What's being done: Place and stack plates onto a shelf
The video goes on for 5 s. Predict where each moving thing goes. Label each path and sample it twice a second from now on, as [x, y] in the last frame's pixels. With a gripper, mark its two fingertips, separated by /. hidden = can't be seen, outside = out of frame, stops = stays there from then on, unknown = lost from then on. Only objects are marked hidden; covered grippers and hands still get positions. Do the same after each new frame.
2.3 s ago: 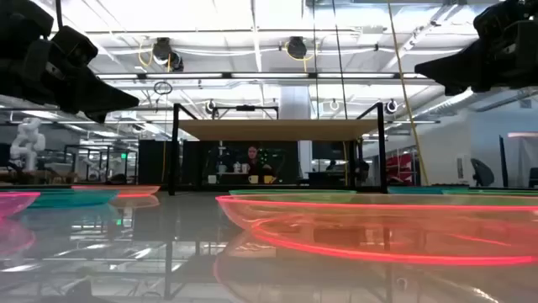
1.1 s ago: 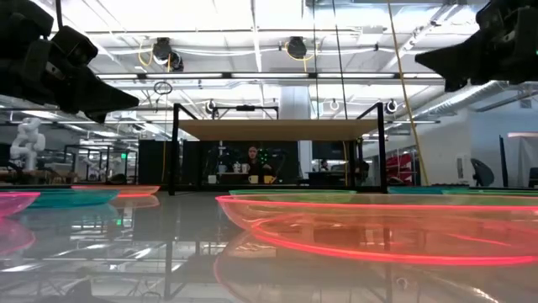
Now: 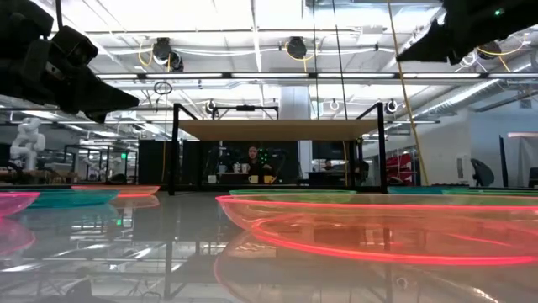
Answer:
teal translucent plate: [426, 191] [426, 191] [426, 191] [426, 191] [426, 191] [422, 172] [414, 139] [394, 95] [354, 92] [328, 109] [326, 113]
robot's right gripper: [398, 63]/[398, 63] [404, 120]/[407, 118] [424, 159]/[429, 155] [424, 187]/[429, 180] [428, 196]/[433, 189] [429, 192]/[429, 192] [416, 152]/[416, 152] [374, 68]/[374, 68] [327, 69]/[327, 69] [318, 106]/[318, 106] [313, 105]/[314, 104]

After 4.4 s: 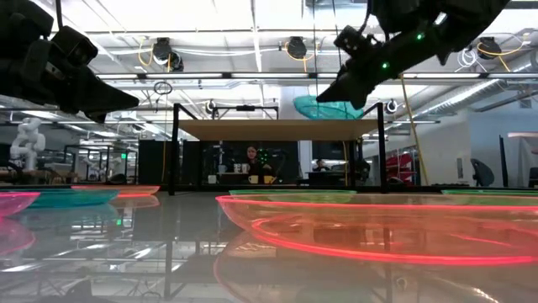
robot's left gripper: [139, 104]/[138, 103] [139, 104]/[138, 103] [139, 104]/[138, 103] [139, 104]/[138, 103] [139, 104]/[138, 103] [141, 91]/[140, 90] [142, 58]/[142, 57] [145, 136]/[145, 136] [166, 153]/[161, 154] [125, 167]/[112, 169] [73, 168]/[60, 167]
robot's right gripper: [318, 101]/[318, 101] [313, 105]/[314, 104] [308, 84]/[311, 82] [334, 42]/[334, 44] [342, 28]/[340, 30] [346, 22]/[343, 25] stops

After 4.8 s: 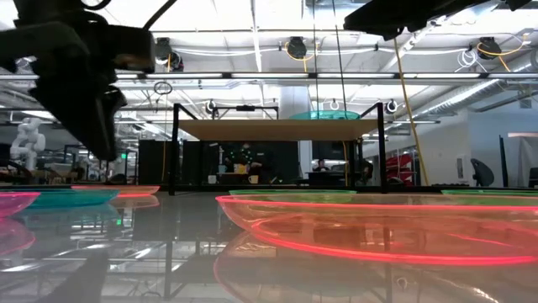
teal translucent plate: [62, 198] [61, 198] [59, 198] [91, 163] [145, 106] [199, 49] [294, 59] [323, 72] [322, 114] stops
robot's left gripper: [109, 161]/[100, 159] [66, 170]/[52, 169] [57, 196]/[41, 201] [47, 194]/[37, 200] [14, 165]/[14, 166] [152, 43]/[152, 43] [275, 59]/[275, 59] [306, 85]/[306, 85] [310, 96]/[308, 102] [278, 8]/[278, 9] outside
robot's right gripper: [346, 23]/[343, 28] [346, 23]/[343, 28] [346, 25]/[344, 29] [347, 26]/[344, 31] [347, 27]/[344, 32] [347, 27]/[344, 32] [355, 26]/[352, 31] outside outside/[374, 2] [382, 47]/[380, 52] [375, 94]/[372, 97]

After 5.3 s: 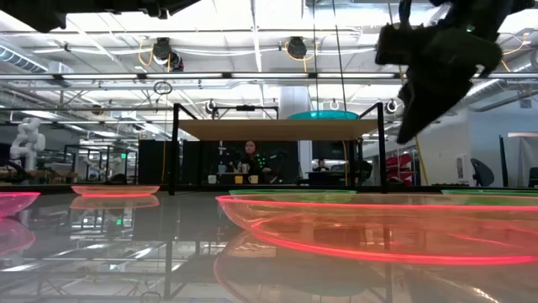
green translucent plate: [503, 197] [503, 197] [503, 197] [501, 196] [494, 194] [482, 171] [414, 96] [349, 61] [324, 77] [320, 104] [322, 113]
robot's left gripper: outside outside outside outside outside [216, 7]/[217, 2] [216, 5]/[217, 1] [216, 5]/[217, 1] [216, 6]/[217, 2] [217, 9]/[217, 5] [219, 36]/[216, 35]
robot's right gripper: [403, 142]/[400, 144] [460, 160]/[455, 160] [510, 179]/[504, 178] [528, 205]/[520, 201] [527, 199]/[526, 198] [512, 168]/[512, 168] [428, 65]/[428, 65] [338, 15]/[338, 15] [315, 66]/[315, 66] [305, 94]/[306, 93] [319, 55]/[321, 58]

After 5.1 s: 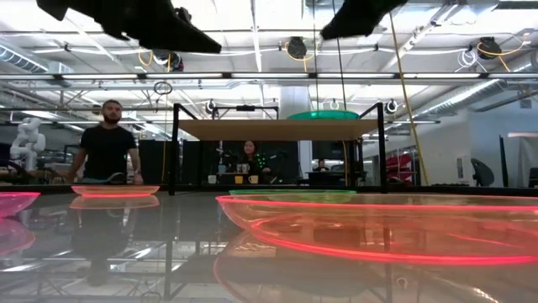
green translucent plate: [293, 198] [293, 198] [293, 198] [296, 152] [300, 106] [299, 72] [324, 90] [322, 107] [322, 109] [323, 111] [323, 114]
robot's left gripper: [221, 50]/[216, 49] [240, 140]/[228, 150] [265, 193]/[255, 204] [268, 187]/[268, 188] [282, 90]/[282, 91] [289, 73]/[289, 73] [314, 87]/[314, 87] [312, 91]/[311, 95] [303, 61]/[304, 65] [269, 16]/[270, 15] [244, 25]/[245, 20]
robot's right gripper: [322, 34]/[324, 39] [360, 3]/[352, 15] outside outside outside outside outside outside outside outside/[362, 10] [369, 7]/[363, 19]

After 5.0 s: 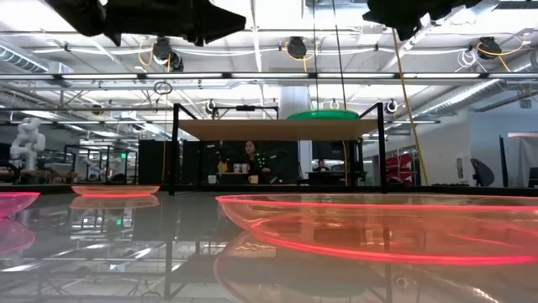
pink translucent plate: hidden hidden hidden hidden hidden hidden hidden hidden [471, 59] [372, 47] [270, 57]
robot's left gripper: [244, 25]/[245, 20] [245, 29]/[245, 24] [245, 31]/[245, 24] [231, 13]/[229, 6] [183, 4]/outside [184, 4]/outside [184, 7]/outside [184, 7]/outside [184, 7]/outside [184, 7]/outside [189, 29]/[187, 20]
robot's right gripper: [369, 7]/[363, 19] [381, 54]/[374, 64] [383, 56]/[376, 67] [382, 44]/[375, 56] [451, 58]/[440, 78] outside outside outside outside [356, 60]/[356, 60] [292, 57]/[292, 57]

